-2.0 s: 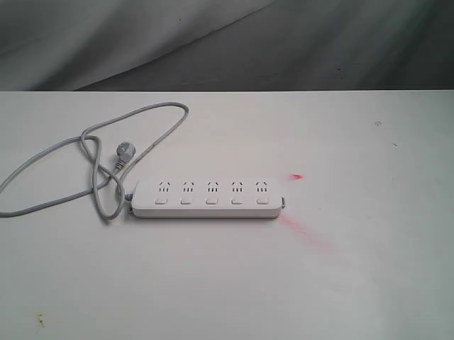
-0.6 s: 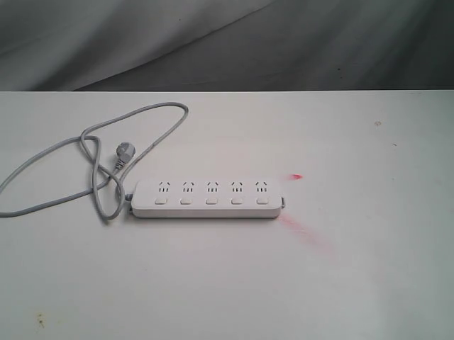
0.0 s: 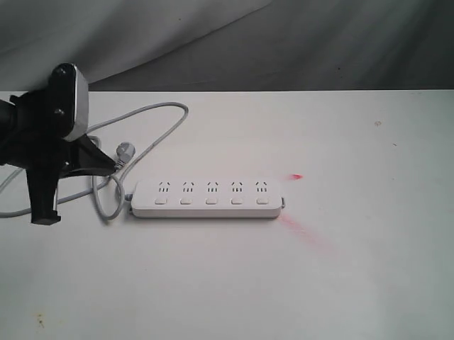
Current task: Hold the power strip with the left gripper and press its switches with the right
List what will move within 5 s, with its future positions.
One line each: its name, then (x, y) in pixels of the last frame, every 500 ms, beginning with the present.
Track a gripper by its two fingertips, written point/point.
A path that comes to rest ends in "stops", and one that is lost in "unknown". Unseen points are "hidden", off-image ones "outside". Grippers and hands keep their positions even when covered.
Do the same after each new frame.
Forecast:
robot's left gripper: (110, 165)/(110, 167) (120, 153)/(124, 205) (142, 150)/(137, 195) (144, 172)/(138, 212) (146, 177)/(143, 215) (147, 181)/(143, 219) (148, 185)/(144, 221) (149, 192)/(145, 225) stops

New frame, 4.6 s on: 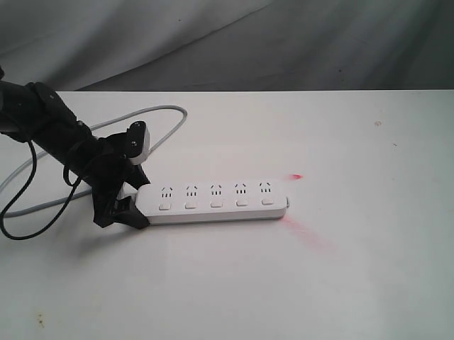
robot's right gripper: outside outside outside outside (322, 110)/(322, 110) (230, 178)/(230, 178) (192, 147)/(192, 147) (176, 184)/(180, 163) (163, 171)/(172, 144) (155, 184)/(160, 157) (149, 194)/(154, 167)

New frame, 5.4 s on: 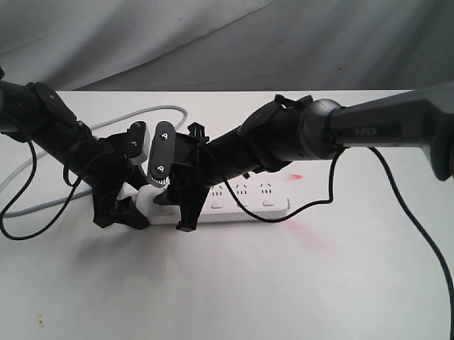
robot's right gripper: (156, 201)/(160, 175) (159, 206)/(162, 180) (163, 210)/(164, 180) (168, 207)/(170, 176) (176, 185)/(179, 152) (185, 197)/(188, 165) (186, 201)/(188, 169) (186, 206)/(189, 175) (185, 209)/(188, 178) (188, 208)/(191, 177) (192, 208)/(195, 178)

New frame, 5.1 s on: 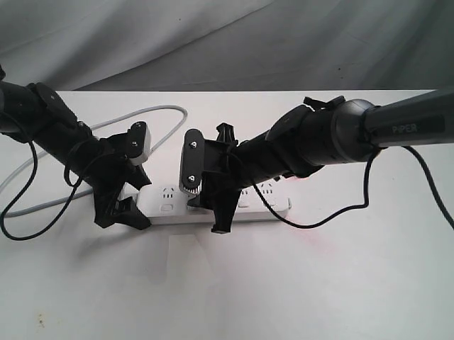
robot's right gripper: (193, 205)/(196, 174) (213, 191)/(216, 159) (213, 198)/(216, 167) (214, 203)/(217, 173) (214, 204)/(217, 173) (214, 208)/(217, 177) (214, 209)/(217, 179) (220, 175)/(224, 143) (239, 189)/(243, 158) (237, 199)/(241, 169) (239, 202)/(243, 172)

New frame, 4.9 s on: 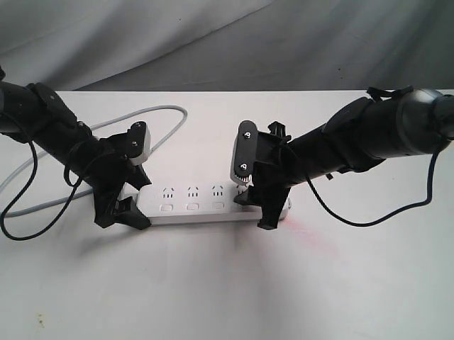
robot's right gripper: (238, 203)/(243, 173) (240, 204)/(245, 175) (242, 205)/(248, 176) (253, 176)/(260, 146) (264, 187)/(272, 158) (265, 199)/(273, 170) (262, 205)/(270, 176) (262, 206)/(271, 178) (265, 210)/(275, 183) (268, 212)/(278, 185) (276, 153)/(283, 131)

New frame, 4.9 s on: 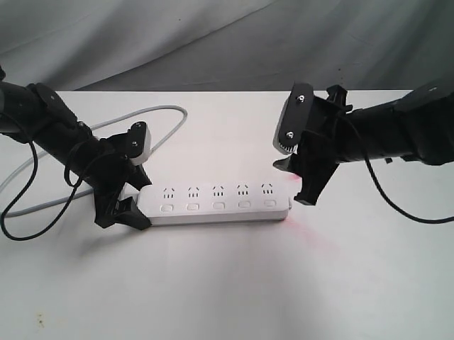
robot's right gripper: (278, 167)/(288, 136) (303, 136)/(303, 136) (327, 129)/(327, 129) (338, 115)/(338, 115) outside outside outside outside outside outside outside

